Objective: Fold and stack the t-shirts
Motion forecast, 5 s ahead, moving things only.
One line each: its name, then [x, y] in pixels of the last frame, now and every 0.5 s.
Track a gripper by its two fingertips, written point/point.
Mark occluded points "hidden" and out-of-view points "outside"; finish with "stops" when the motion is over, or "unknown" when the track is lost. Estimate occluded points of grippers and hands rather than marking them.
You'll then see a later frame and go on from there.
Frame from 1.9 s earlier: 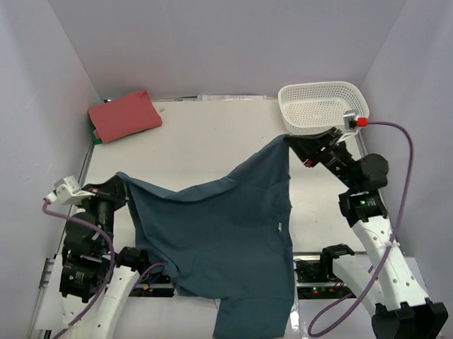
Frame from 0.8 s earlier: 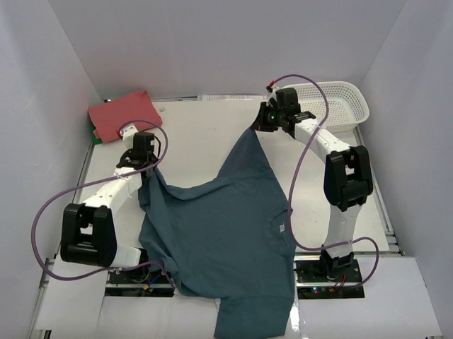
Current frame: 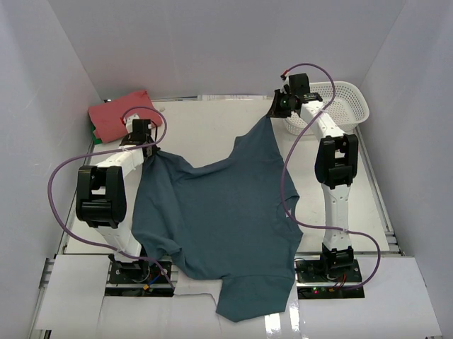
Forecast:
blue-grey t-shirt: [222, 218] [221, 211] [219, 208] [218, 206] [217, 206] [217, 205] [217, 203] [217, 199] stops
robot's left gripper: [150, 151]/[150, 151] [145, 149]/[145, 149] [140, 153]/[140, 153] [145, 146]/[145, 146] [144, 148]/[144, 148] [143, 149]/[143, 149] [145, 149]/[145, 149] [146, 143]/[146, 143] [148, 141]/[148, 141] [148, 142]/[148, 142] [148, 145]/[148, 145]
robot's right gripper: [268, 115]/[268, 115] [272, 113]/[272, 113] [272, 110]/[272, 110] [271, 109]/[271, 109] [270, 110]/[270, 110] [270, 113]/[270, 113] [268, 115]/[268, 115] [268, 97]/[268, 97] [268, 101]/[268, 101] [268, 106]/[268, 106] [270, 100]/[270, 100]

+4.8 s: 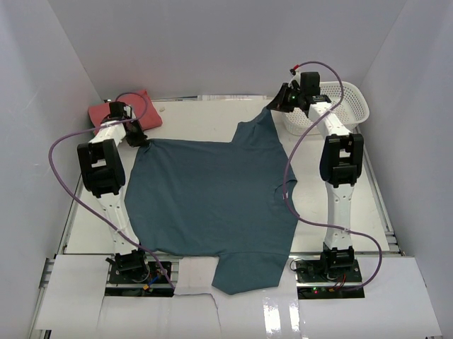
robot's left gripper: [148, 144]/[148, 144] [148, 147]/[148, 147] [145, 141]/[145, 141] [144, 137]/[144, 137] [144, 135]/[144, 135] [142, 134]/[142, 134] [118, 132]/[136, 122] [123, 135]/[140, 126] [134, 143]/[148, 135] [136, 142]/[148, 134] [132, 142]/[142, 136]
robot's right gripper: [268, 107]/[268, 107] [270, 99]/[270, 99] [269, 112]/[269, 112] [268, 114]/[268, 114] [269, 113]/[269, 113] [269, 114]/[269, 114] stops

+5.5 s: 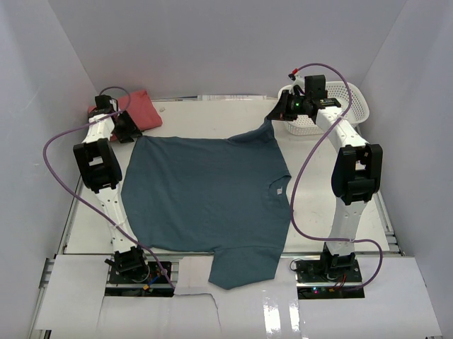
robot's left gripper: [134, 140]/[142, 134] [135, 140]/[143, 135] [140, 138]/[141, 137] [141, 138]/[141, 138] [144, 140]/[144, 140] [141, 135]/[141, 135] [141, 137]/[141, 137] [138, 134]/[144, 130] [134, 141]/[142, 135] [137, 142]/[145, 138] [140, 149]/[146, 146]

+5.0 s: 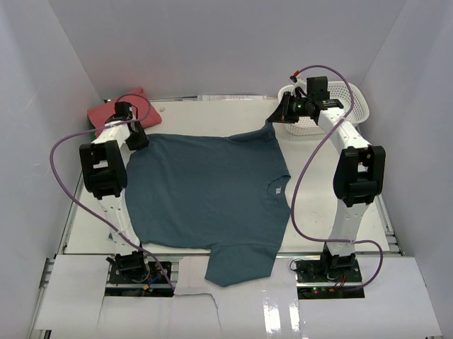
robot's left gripper: [140, 149]/[147, 146] [139, 157]/[145, 154] [135, 161]/[147, 156] [136, 154]/[147, 148] [133, 148]/[144, 143] [134, 147]/[144, 142] [136, 145]/[139, 143] [141, 141]/[141, 141] [145, 138]/[145, 138] [140, 143]/[140, 143] [135, 140]/[135, 140]
robot's right gripper: [269, 120]/[269, 120] [269, 120]/[269, 120] [269, 122]/[269, 122] [270, 122]/[270, 122] [269, 122]/[269, 122] [269, 122]/[269, 122] [269, 122]/[269, 122] [269, 122]/[269, 122] [271, 124]/[271, 124] [275, 122]/[275, 122] [280, 123]/[280, 123]

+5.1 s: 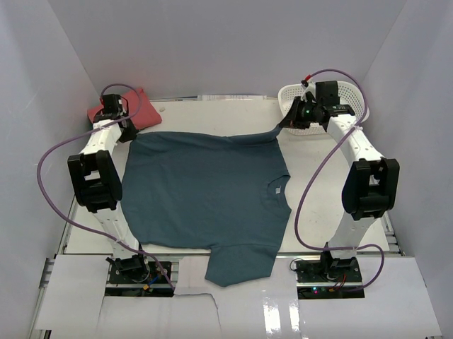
blue-grey t-shirt: [207, 194] [207, 195] [207, 197] [207, 197] [206, 196] [206, 200] [206, 202] [205, 202] [205, 203] stops
robot's left gripper: [134, 138]/[134, 138] [134, 134]/[134, 134] [133, 137]/[133, 137] [132, 139]/[132, 139] [129, 133]/[129, 133] [131, 143]/[131, 143] [131, 144]/[131, 144] [129, 143]/[129, 143] [130, 148]/[130, 148] [130, 149]/[130, 149] [131, 156]/[131, 156]
robot's right gripper: [281, 125]/[281, 125] [283, 127]/[283, 127] [284, 134]/[284, 134] [285, 135]/[285, 135] [285, 138]/[285, 138] [281, 147]/[281, 147] [278, 150]/[278, 150] [279, 153]/[279, 153] [278, 157]/[278, 157] [277, 164]/[277, 164] [275, 177]/[275, 177]

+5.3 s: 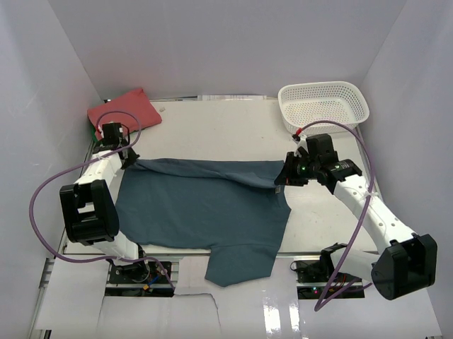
blue-grey t-shirt: [205, 208] [205, 209] [205, 211] [205, 212] [205, 213] [205, 213] [205, 213] [205, 212] [205, 210] [209, 202] [213, 194]
robot's left gripper: [133, 161]/[133, 161] [137, 176]/[137, 176] [131, 176]/[131, 176] [116, 195]/[131, 179] [111, 173]/[127, 158] [133, 161]/[150, 151] [141, 164]/[160, 157] [143, 168]/[162, 161] [145, 173]/[163, 165] [147, 166]/[164, 158] [163, 155]/[180, 148]
robot's right gripper: [275, 182]/[275, 182] [278, 205]/[278, 205] [277, 212]/[281, 212] [275, 203]/[281, 204] [267, 188]/[273, 189] [260, 173]/[266, 174] [261, 175]/[267, 176] [261, 175]/[267, 176] [260, 174]/[266, 175] [261, 165]/[266, 166] [280, 154]/[285, 155]

